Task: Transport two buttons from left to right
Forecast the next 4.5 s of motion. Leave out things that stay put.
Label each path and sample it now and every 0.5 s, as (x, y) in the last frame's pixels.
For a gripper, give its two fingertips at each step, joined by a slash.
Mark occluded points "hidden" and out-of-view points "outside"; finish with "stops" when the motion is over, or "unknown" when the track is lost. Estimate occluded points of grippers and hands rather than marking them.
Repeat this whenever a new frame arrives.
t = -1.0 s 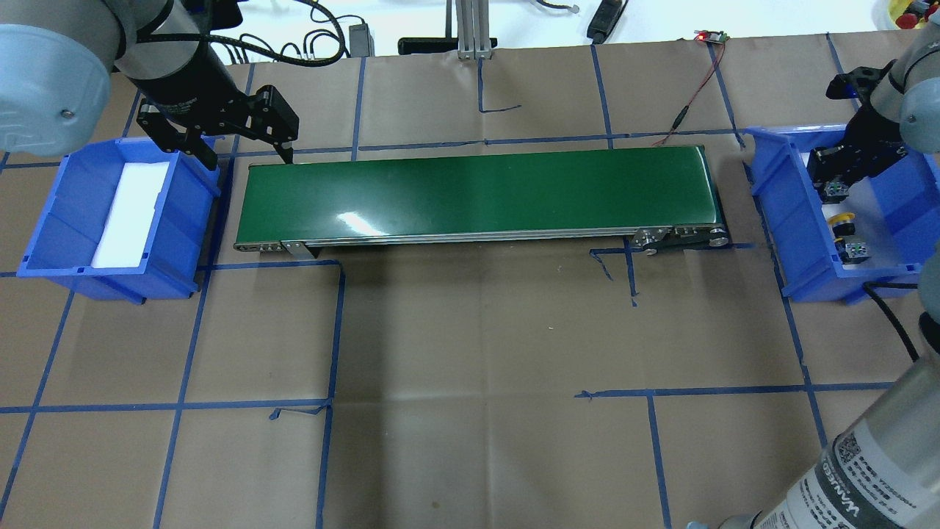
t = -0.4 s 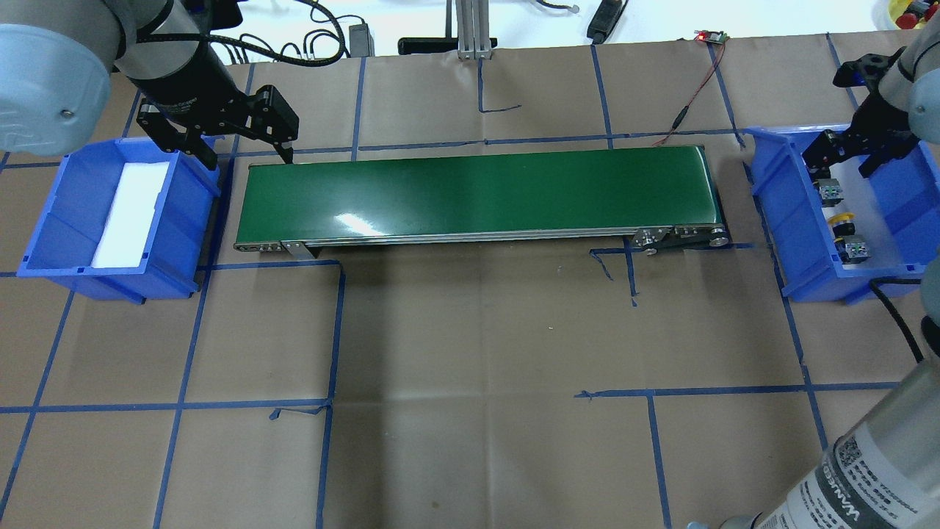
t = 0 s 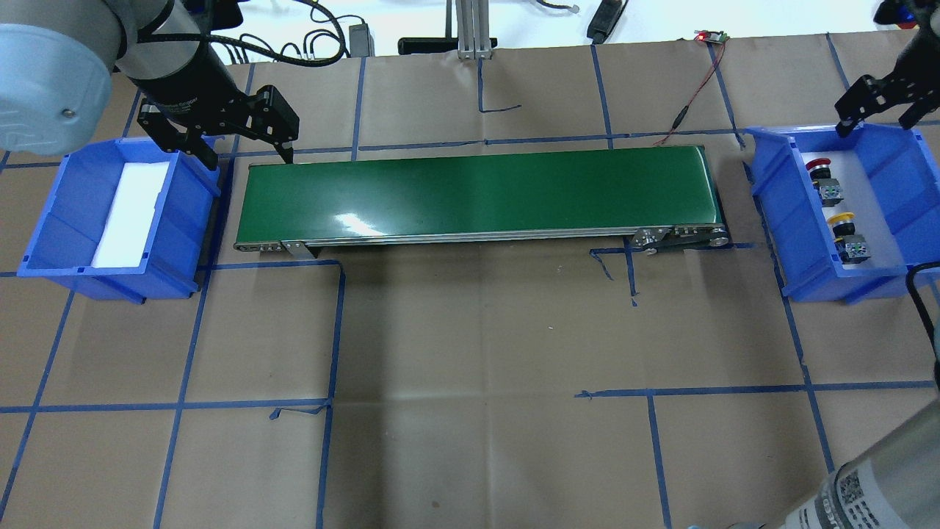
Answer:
robot's right gripper: (843, 131)/(902, 124) (807, 74)/(873, 64) (691, 112)/(770, 117) (652, 162)/(733, 168) (664, 170)/(747, 173) (661, 159)/(743, 162) (659, 151)/(741, 154) stops

